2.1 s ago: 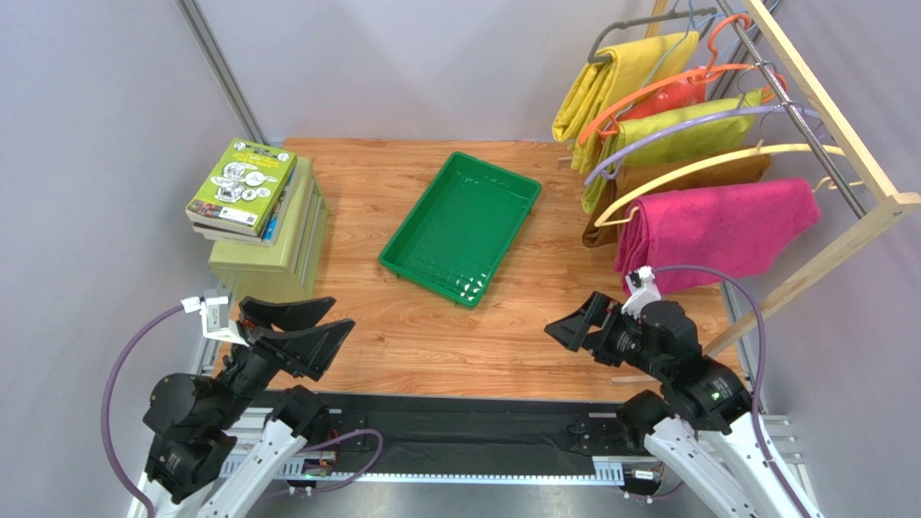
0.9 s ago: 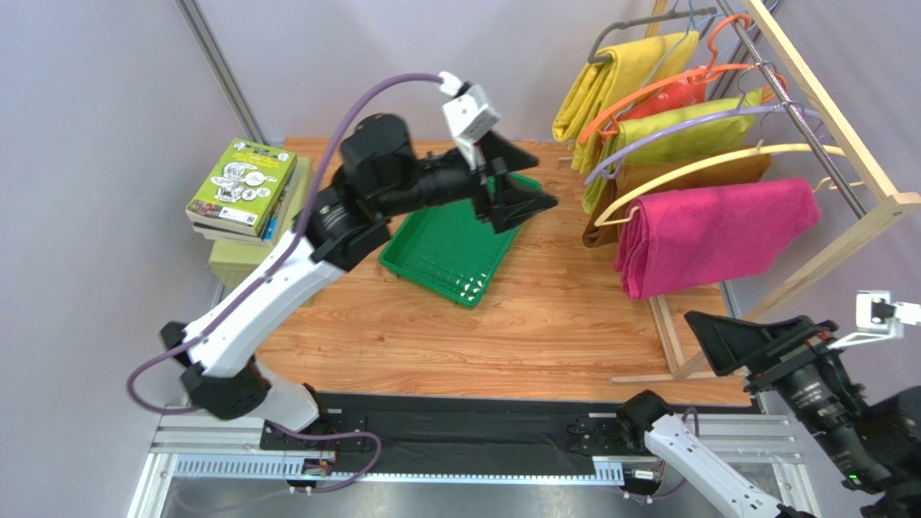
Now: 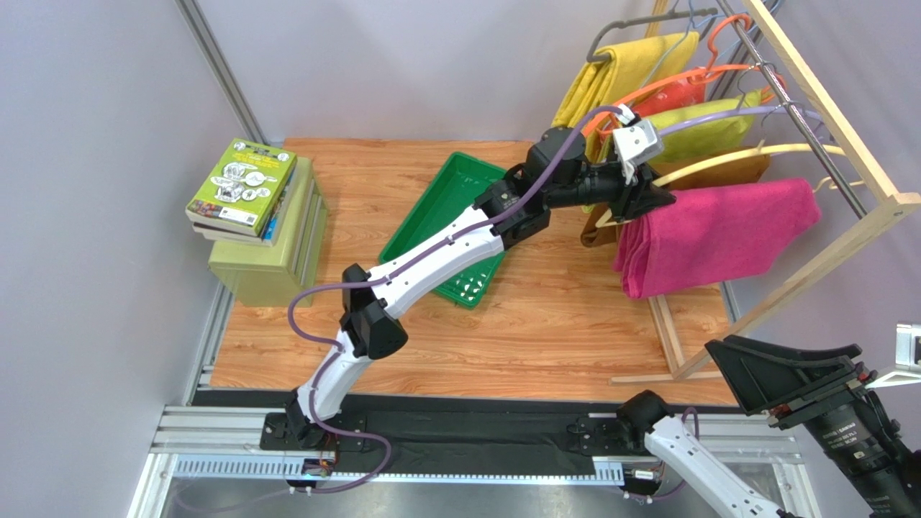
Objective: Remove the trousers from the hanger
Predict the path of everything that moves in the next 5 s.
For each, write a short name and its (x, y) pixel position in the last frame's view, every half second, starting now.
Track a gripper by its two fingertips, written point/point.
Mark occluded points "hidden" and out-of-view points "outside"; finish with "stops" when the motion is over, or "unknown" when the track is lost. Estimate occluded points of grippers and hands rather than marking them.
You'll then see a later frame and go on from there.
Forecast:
pink trousers: (712, 237) (721, 240) (719, 248) (705, 264) (700, 267) (703, 273) (731, 272) (748, 269) (777, 243) (732, 229) (680, 258)
pale yellow hanger: (727, 173) (733, 174) (735, 181) (728, 195) (724, 200) (726, 206) (760, 207) (769, 201) (777, 166) (729, 163) (678, 203)
robot's left gripper: (670, 186)/(675, 197) (686, 196)/(687, 196) (688, 206)/(689, 207) (678, 216)/(679, 217) (677, 219)/(677, 220) (670, 224)/(672, 229) (645, 231)/(648, 243) (658, 243)/(660, 250) (665, 229)/(665, 231) (626, 252)/(629, 259) (536, 291)/(537, 310)
robot's right gripper: (712, 339)/(729, 333) (714, 342)/(731, 336) (722, 318)/(740, 321) (675, 225)/(701, 241) (669, 180)/(690, 198) (669, 182)/(678, 189) (674, 192)/(681, 197) (669, 190)/(677, 194) (666, 169)/(674, 172) (613, 197)/(619, 197) (590, 242)/(594, 242)

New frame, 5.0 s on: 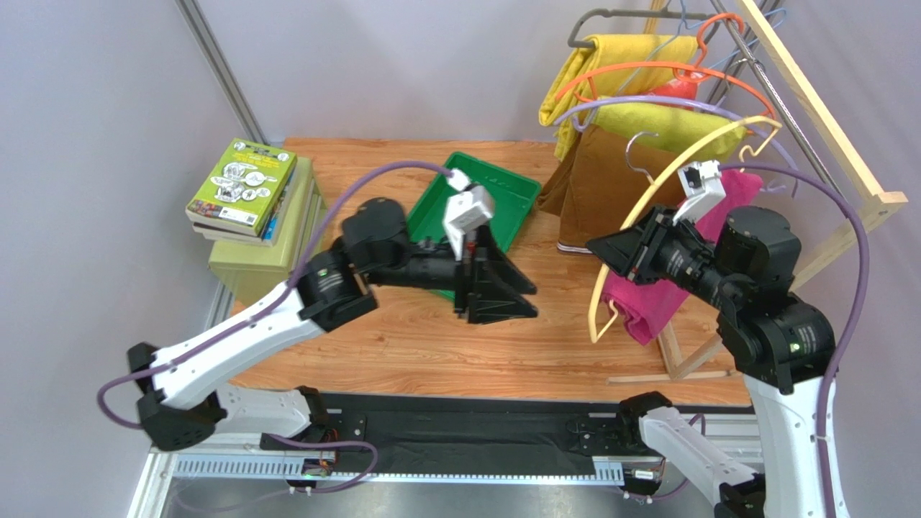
pink trousers: (679, 259) (672, 319) (616, 330) (578, 317) (524, 333) (498, 334) (479, 330) (451, 321) (397, 305) stops
pale yellow hanger: (676, 204) (675, 294) (638, 315) (587, 297) (537, 311) (508, 315) (486, 313) (448, 305) (393, 280) (381, 281) (377, 278)
robot's left gripper: (536, 291)/(537, 310) (499, 297)/(497, 318) (500, 303)/(502, 319) (501, 267)/(508, 272) (497, 256)/(504, 257) (482, 261)/(488, 259) (496, 260)/(496, 260) (476, 285)/(476, 285) (409, 240)/(409, 240) (394, 236)/(394, 236) (384, 227)/(384, 227)
robot's right gripper: (590, 242)/(594, 242) (614, 327)/(616, 327) (599, 386)/(600, 385) (559, 339)/(559, 338) (524, 359)/(524, 358) (499, 368)/(498, 367) (475, 377)/(475, 376) (500, 344)/(508, 324) (477, 359)/(488, 326) (440, 383)/(445, 335) (428, 359)/(438, 320)

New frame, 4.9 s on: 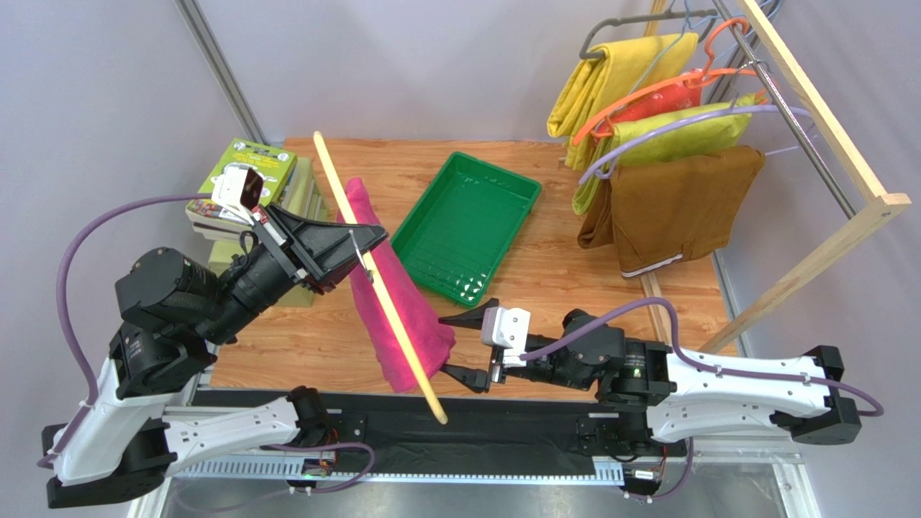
pink trousers: (394, 302) (391, 302) (382, 302) (384, 299) (381, 301) (371, 297) (381, 331) (389, 314) (408, 275) (501, 185) (474, 207)
pale yellow hanger: (377, 278) (374, 278) (366, 279) (364, 279) (365, 278) (355, 277) (354, 298) (338, 304) (328, 306) (306, 339) (290, 333)
robot's left gripper: (385, 228)/(385, 228) (381, 225)/(381, 225) (370, 226)/(370, 226) (367, 227)/(367, 227) (369, 225)/(369, 225) (352, 230)/(352, 230) (363, 261)/(363, 261) (338, 271)/(338, 271) (319, 278)/(319, 278) (320, 307)/(320, 307) (303, 303)/(303, 303)
robot's right gripper: (429, 360)/(438, 321) (418, 365)/(429, 322) (412, 361)/(423, 319) (411, 368)/(421, 323) (406, 356)/(411, 332) (410, 324)/(410, 324) (423, 302)/(423, 302) (431, 284)/(431, 284) (458, 237)/(458, 237) (517, 126)/(517, 126) (497, 144)/(497, 144)

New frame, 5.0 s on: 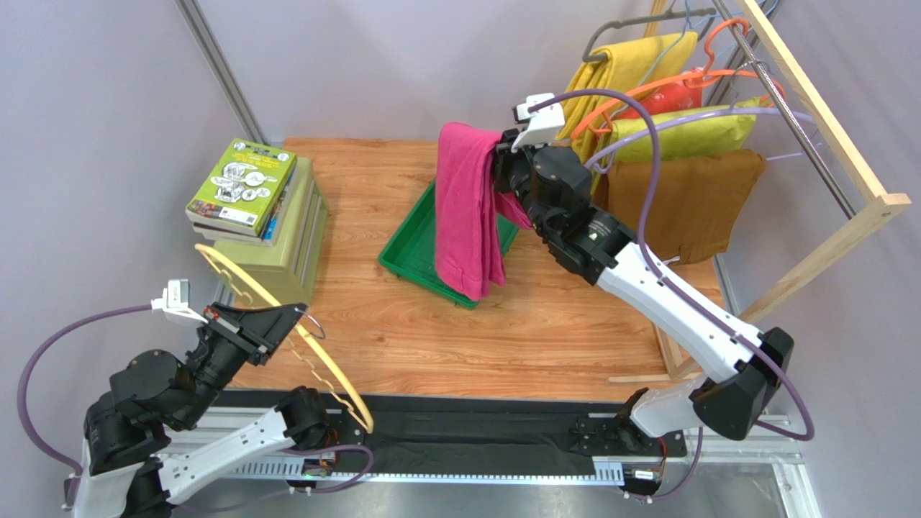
pink trousers: (472, 209) (491, 203) (460, 235) (451, 235) stops
pale yellow hanger: (289, 334) (291, 324) (285, 318) (288, 315) (317, 311) (376, 312) (430, 327) (444, 328) (453, 332) (476, 328) (496, 342)
robot's left gripper: (303, 304)/(303, 304) (311, 296)/(311, 296) (305, 293)/(305, 293) (308, 292)/(308, 292) (341, 288)/(341, 288) (402, 291)/(402, 291) (449, 298)/(449, 298) (458, 295)/(458, 295) (447, 295)/(448, 291) (398, 291)/(402, 284) (355, 289)/(361, 282)
robot's right gripper: (496, 143)/(497, 143) (510, 130)/(510, 130) (435, 227)/(435, 227) (438, 251)/(458, 239) (467, 297)/(504, 276) (463, 378)/(481, 347) (457, 421)/(460, 395) (454, 429)/(455, 417) (448, 422)/(448, 422) (448, 388)/(448, 388) (455, 360)/(455, 360)

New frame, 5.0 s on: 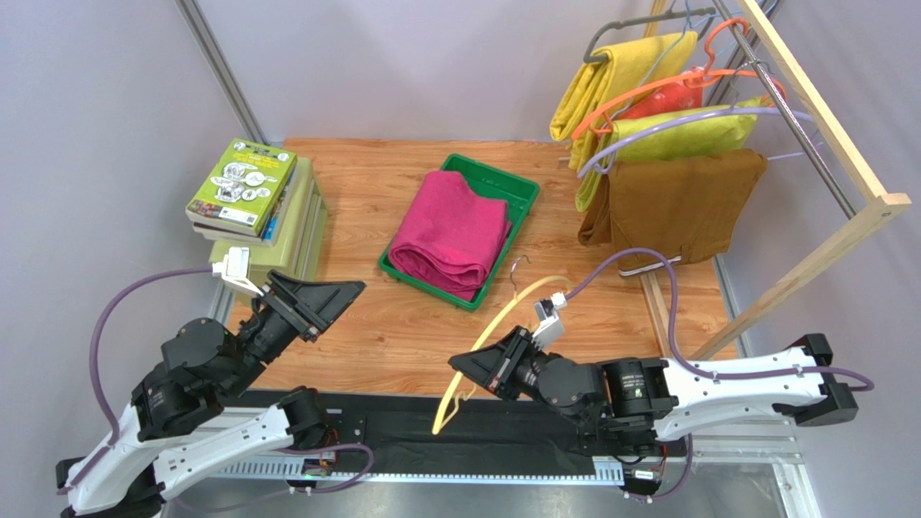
pale yellow hanger: (494, 344) (556, 298) (625, 245) (673, 202) (709, 183) (746, 177) (763, 182) (770, 186) (774, 193) (773, 205) (768, 208)
robot's left gripper: (357, 289)/(363, 281) (343, 295)/(348, 288) (344, 295)/(350, 289) (356, 295)/(363, 290) (358, 295)/(364, 290) (357, 295)/(364, 291) (357, 295)/(364, 291) (359, 297)/(366, 293) (360, 297)/(366, 294) (361, 297)/(367, 294) (369, 298)/(376, 295)
robot's right gripper: (454, 362)/(454, 362) (484, 303)/(484, 303) (532, 244)/(532, 244) (562, 208)/(563, 208) (591, 182)/(591, 182) (622, 170)/(622, 170) (643, 166)/(643, 166) (654, 166)/(654, 166) (669, 169)/(669, 169) (663, 184)/(663, 184) (663, 196)/(671, 209)

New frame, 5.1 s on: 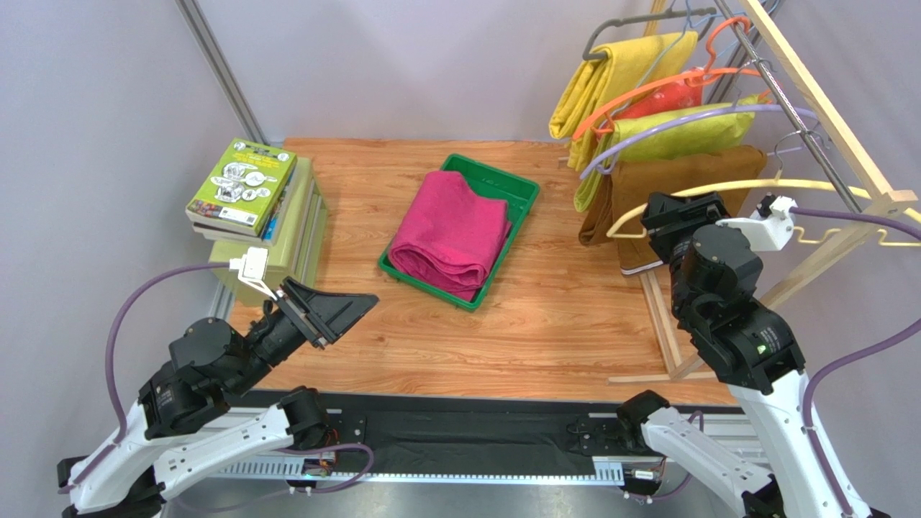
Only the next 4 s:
pale yellow hanger: (767, 209) (751, 206) (735, 214) (716, 223) (741, 207) (732, 210) (764, 207) (752, 204) (752, 207)
robot's left gripper: (370, 298)/(377, 295) (393, 299)/(404, 298) (406, 298)/(418, 298) (406, 300)/(418, 302) (395, 304)/(411, 307) (372, 311)/(391, 314) (399, 340)/(413, 344) (429, 348)/(435, 351) (428, 353)/(436, 355)
robot's right gripper: (656, 194)/(670, 214) (631, 224)/(658, 245) (625, 264)/(658, 275) (579, 323)/(604, 300) (553, 356)/(569, 333) (468, 355)/(499, 330) (482, 350)/(513, 339) (513, 346)/(532, 348) (518, 340)/(531, 348)

